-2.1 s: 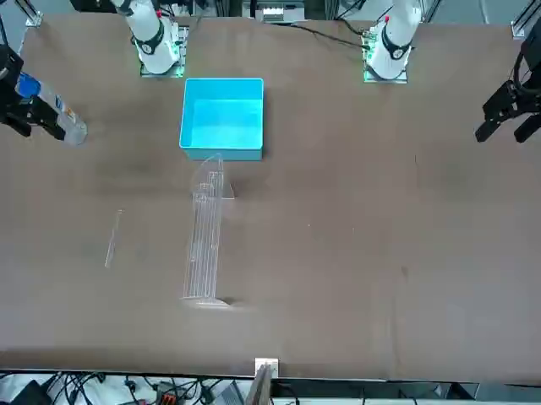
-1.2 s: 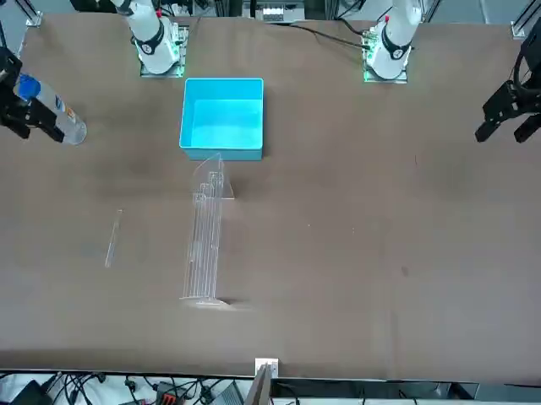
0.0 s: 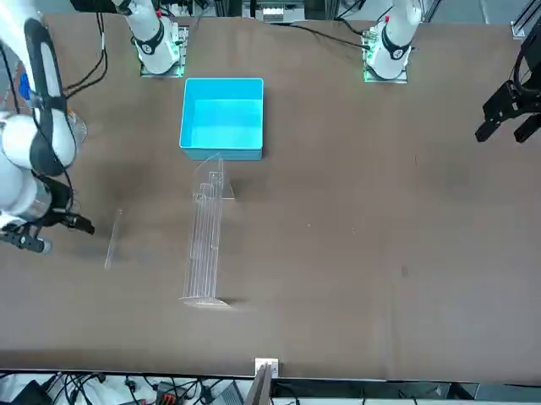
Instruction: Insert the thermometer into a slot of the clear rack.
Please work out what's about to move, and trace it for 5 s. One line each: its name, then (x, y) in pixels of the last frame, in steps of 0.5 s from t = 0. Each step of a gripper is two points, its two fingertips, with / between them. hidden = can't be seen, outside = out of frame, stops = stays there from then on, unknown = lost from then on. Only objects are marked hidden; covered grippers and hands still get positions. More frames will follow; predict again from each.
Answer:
left gripper: (93, 231)/(72, 227) (107, 240)/(91, 236) (115, 240)/(100, 236) (117, 240)/(103, 236) (119, 241)/(105, 237) (121, 242)/(107, 238) (122, 242)/(109, 239) stops

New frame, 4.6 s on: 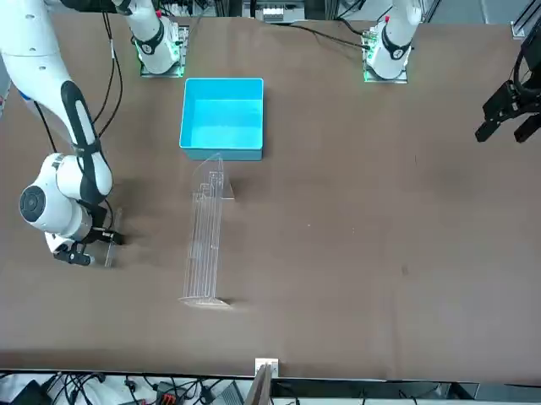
clear glass thermometer: (113, 239) (113, 239) (114, 239) (111, 239) (125, 236) (146, 232) (165, 230) (183, 229) (190, 231) (193, 234) (196, 235)
left gripper: (123, 242)/(111, 239) (120, 242)/(113, 240) (120, 243)/(115, 241) (117, 244)/(113, 241) (131, 241)/(127, 239) (153, 237)/(148, 235) (172, 234)/(167, 232) (189, 232)/(185, 231) (196, 234)/(192, 233) (199, 236)/(195, 235) (202, 237)/(198, 235)

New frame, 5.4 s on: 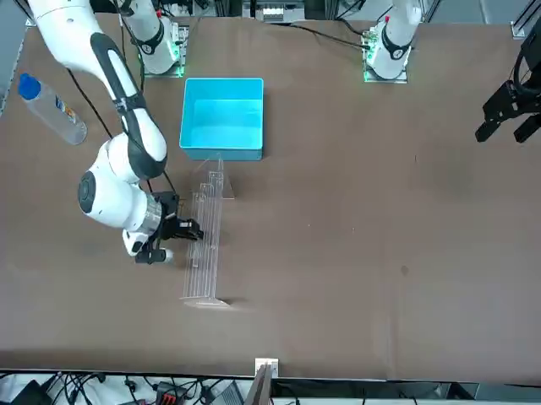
left gripper: (204, 237)/(200, 235) (204, 237)/(200, 236) (204, 238)/(200, 236) (204, 238)/(200, 236) (204, 238)/(200, 236) (204, 238)/(198, 237) (203, 239)/(193, 238) (202, 239)/(187, 240) (189, 233)/(168, 236) (163, 219)/(138, 224) (135, 198)/(105, 203)

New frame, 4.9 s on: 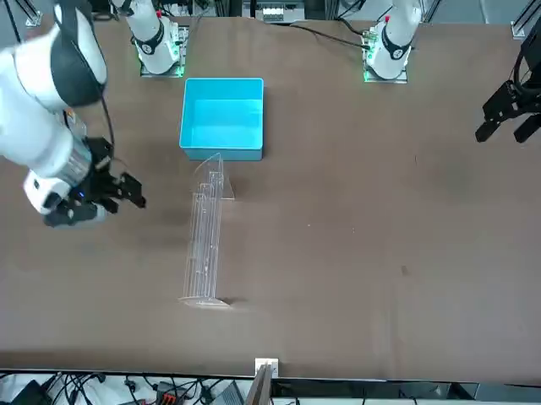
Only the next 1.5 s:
left gripper: (145, 205)/(116, 211) (106, 175)/(73, 178) (83, 150)/(48, 151) (77, 139)/(40, 140)

